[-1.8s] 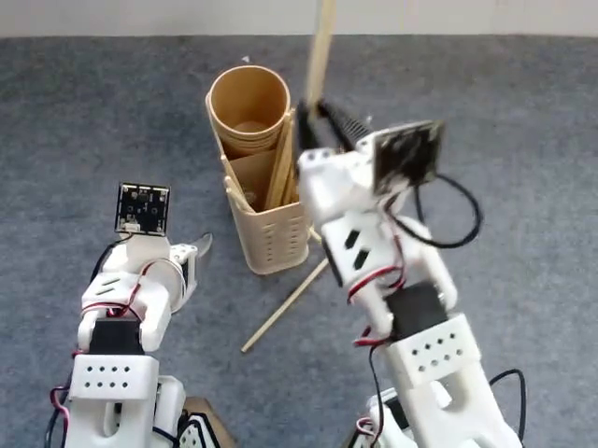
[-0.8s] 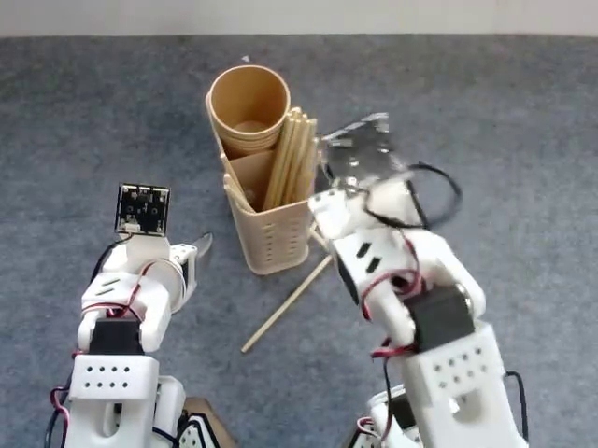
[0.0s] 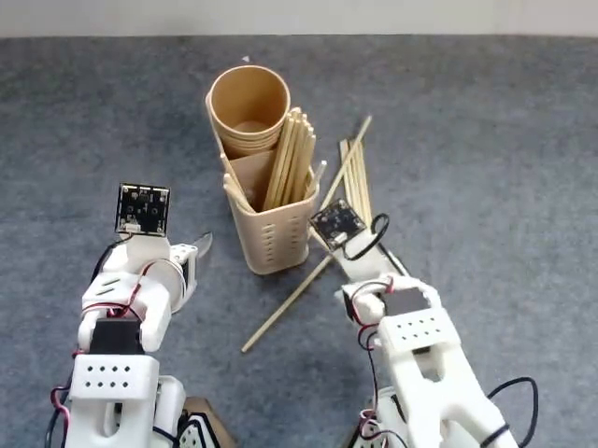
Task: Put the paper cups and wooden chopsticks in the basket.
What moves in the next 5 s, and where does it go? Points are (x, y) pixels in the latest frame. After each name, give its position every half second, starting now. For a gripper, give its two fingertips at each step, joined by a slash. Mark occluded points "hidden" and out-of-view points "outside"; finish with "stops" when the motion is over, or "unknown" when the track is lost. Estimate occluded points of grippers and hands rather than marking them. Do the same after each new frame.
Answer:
wooden chopstick: (341, 174) (342, 168) (343, 162) (346, 157) (337, 156) (318, 157) (311, 157) (311, 157) (311, 157) hidden hidden
wooden chopstick: (352, 205) (352, 196) (347, 175) (346, 164) (347, 163) (347, 163) (347, 163) (347, 163) (347, 163) hidden hidden
wooden chopstick: (357, 205) (356, 195) (355, 172) (359, 153) (363, 147) (363, 145) (363, 145) (363, 145) (363, 145) hidden hidden
wooden chopstick: (362, 205) (365, 204) (372, 201) (394, 186) (406, 182) (404, 189) (401, 171) (394, 119) (387, 68) (319, 56) (288, 88)
wooden chopstick: (367, 206) (371, 206) (377, 203) (399, 187) (411, 182) (410, 189) (406, 172) (400, 122) (394, 72) (327, 63) (304, 121)
wooden chopstick: (360, 278) (373, 269) (386, 253) (401, 232) (406, 223) (404, 220) (398, 221) (383, 224) (368, 228) (319, 235) (307, 237)
right gripper: (335, 248)/(376, 235) (351, 239)/(389, 229) (368, 221)/(402, 211) (390, 197)/(421, 190) (399, 190)/(427, 185) (400, 193)/(421, 189) (398, 179)/(409, 177) (390, 132)/(403, 130) (381, 84)/(397, 83) (310, 70)/(330, 74) (279, 95)/(312, 87)

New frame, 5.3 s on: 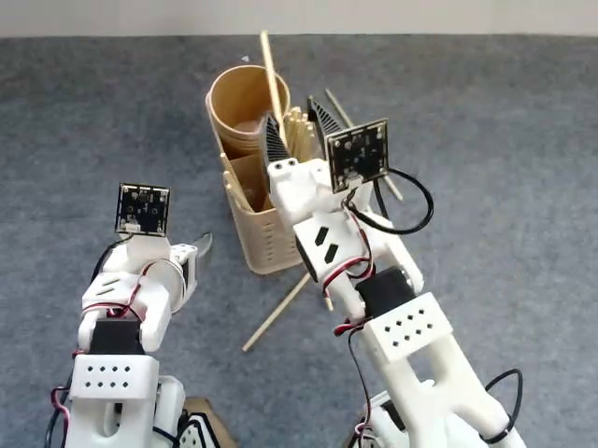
beige perforated basket: (262, 182) (263, 182) (292, 173) (258, 180) stops
stack of brown paper cups: (249, 110) (250, 110) (317, 99) (243, 109) (249, 107) stops
wooden chopstick: (299, 179) (299, 179) (338, 168) (291, 175) stops
wooden chopstick: (347, 163) (347, 163) hidden (347, 163) (347, 163) (347, 163) (347, 163) (348, 163) (349, 162) (353, 161) (409, 81)
wooden chopstick: (363, 145) (363, 145) hidden (363, 145) (363, 145) (363, 145) (363, 145) (363, 145) (362, 145) (353, 149) (411, 71)
wooden chopstick: (278, 112) (284, 110) (361, 135) (246, 177) stops
wooden chopstick: (299, 163) (303, 168) (346, 173) (302, 228) (311, 222) (317, 222) stops
right gripper: (268, 114)/(311, 97) (276, 137)/(316, 116) (358, 138)/(396, 129) (263, 164)/(305, 148) (298, 151)/(339, 138) (337, 152)/(379, 141) (356, 185)/(395, 175) (355, 181)/(391, 169) (354, 176)/(385, 164) (359, 170)/(373, 163) (405, 99)/(419, 98)

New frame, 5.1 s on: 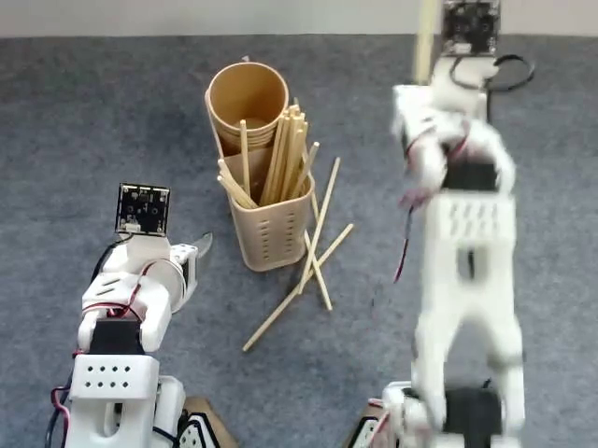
wooden chopstick: (298, 287) (298, 287) (298, 287) (298, 287) (298, 287) (298, 287) (298, 287) (298, 287) (300, 287) (309, 289) (323, 293)
wooden chopstick: (422, 61) (314, 82) (292, 134) (288, 159) (283, 160) stops
wooden chopstick: (426, 51) (316, 70) (296, 131) (294, 162) (289, 165) stops
wooden chopstick: (247, 175) (247, 175) (250, 173) (238, 170) (232, 171) stops
wooden chopstick: (320, 226) (320, 226) (320, 226) (320, 226) (320, 226) (320, 226) (320, 226) (319, 226) (320, 226) (331, 223) (359, 214)
wooden chopstick: (307, 237) (307, 237) (307, 237) (307, 237) (307, 237) (307, 237) (307, 237) (307, 237) (308, 237) (318, 232) (349, 221)
right gripper: (417, 82)/(431, 81) (309, 106)/(325, 102) (274, 131)/(310, 117) (282, 143)/(333, 116) (300, 198)/(349, 180) (306, 237)/(351, 232) (308, 265)/(350, 270) (307, 272)/(346, 276) (303, 267)/(345, 274) (320, 253)/(356, 257) (371, 223)/(406, 224)

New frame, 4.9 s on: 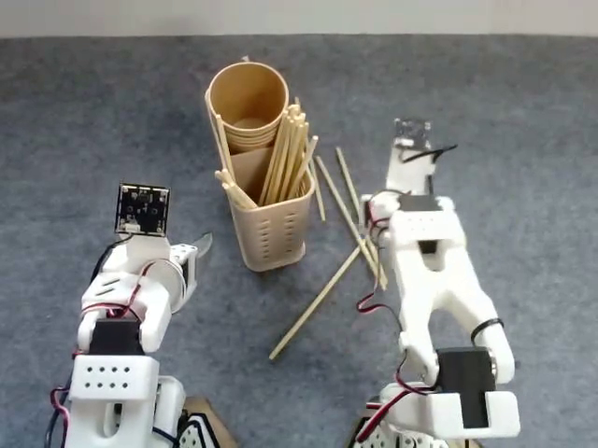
wooden chopstick: (360, 215) (358, 214) (357, 214) (356, 215) (354, 216) (363, 175) (291, 77) (249, 116) (247, 198) stops
wooden chopstick: (350, 221) (345, 222) (343, 223) (342, 223) (345, 221) (357, 178) (286, 77) (249, 117) (261, 209) stops
right gripper: (376, 220)/(411, 222) (351, 233)/(387, 231) (346, 231)/(380, 226) (343, 229)/(372, 221) (348, 225)/(363, 220) (356, 181)/(369, 180) (277, 87)/(299, 84) (249, 109)/(278, 100) (314, 164)/(352, 160) (353, 235)/(390, 241) (340, 250)/(373, 260)

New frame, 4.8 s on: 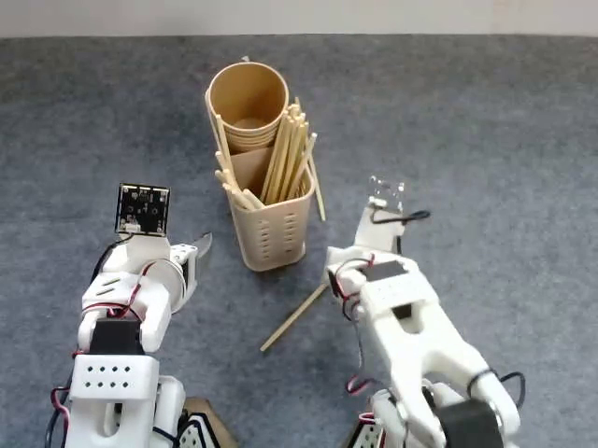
wooden chopstick: (320, 290) (318, 288) (317, 287) (318, 288) (319, 288) (319, 288) (319, 288) (319, 288) (319, 288) (322, 283) (348, 237)
right gripper: (342, 252)/(376, 261) (338, 248)/(370, 257) (357, 232)/(386, 242) (376, 189)/(407, 198) (444, 196)/(475, 209) (443, 273)/(469, 283) (436, 296)/(457, 304) (434, 297)/(455, 304) (452, 301)/(472, 308) (463, 300)/(482, 309) (462, 296)/(480, 304)
left gripper: (157, 235)/(209, 234) (157, 235)/(209, 234) (157, 235)/(209, 234) (157, 235)/(209, 234) (166, 244)/(215, 257) (237, 302)/(261, 338) (266, 311)/(285, 349) (287, 297)/(304, 331) (300, 289)/(313, 310) (303, 284)/(310, 296) (324, 244)/(330, 252)

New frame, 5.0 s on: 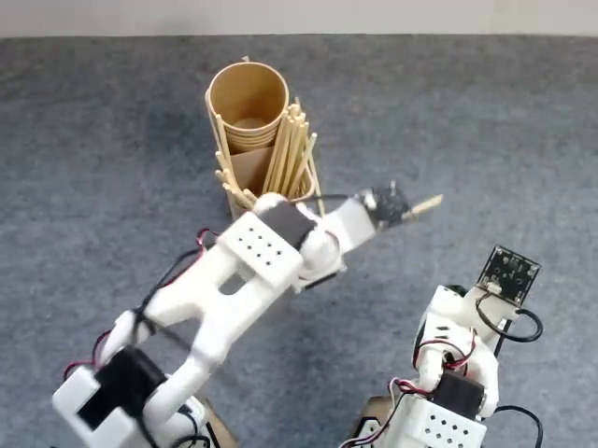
wooden chopstick: (292, 172) hidden (290, 173) (293, 169) (290, 170) (294, 169) (297, 168) (304, 165) (290, 171) stops
wooden chopstick: (348, 237) (323, 96) (274, 73) (264, 84) (273, 95) (277, 114) (281, 133) (290, 138) (271, 152) (275, 151) (277, 151)
wooden chopstick: (283, 161) hidden (282, 161) (284, 158) (282, 159) (285, 158) (288, 156) (295, 154) (281, 160) stops
wooden chopstick: (289, 165) hidden (287, 166) (290, 163) (287, 164) (290, 163) (293, 161) (300, 159) (286, 164) stops
wooden chopstick: (232, 171) hidden hidden hidden hidden hidden (237, 167) (243, 164) (229, 172) stops
wooden chopstick: (247, 198) hidden (247, 198) hidden hidden hidden (252, 193) (258, 190) (244, 197) stops
wooden chopstick: (261, 209) hidden (258, 210) (271, 203) hidden hidden (270, 203) (275, 201) (259, 208) stops
right gripper: (462, 296)/(480, 304) (462, 296)/(480, 304) (462, 296)/(480, 304) (462, 296)/(480, 304) (461, 296)/(480, 304) (459, 295)/(478, 303) (457, 294)/(475, 302) (456, 294)/(475, 301) (456, 294)/(475, 301) (456, 294)/(475, 301) (431, 278)/(450, 283)
left gripper: (324, 244)/(330, 252) (305, 105)/(312, 112) (263, 86)/(275, 82) (252, 98)/(265, 98) (243, 117)/(264, 126) (214, 123)/(245, 129) (185, 128)/(226, 131) (181, 147)/(224, 149) (149, 135)/(198, 133) (164, 134)/(221, 138) (101, 159)/(140, 151)

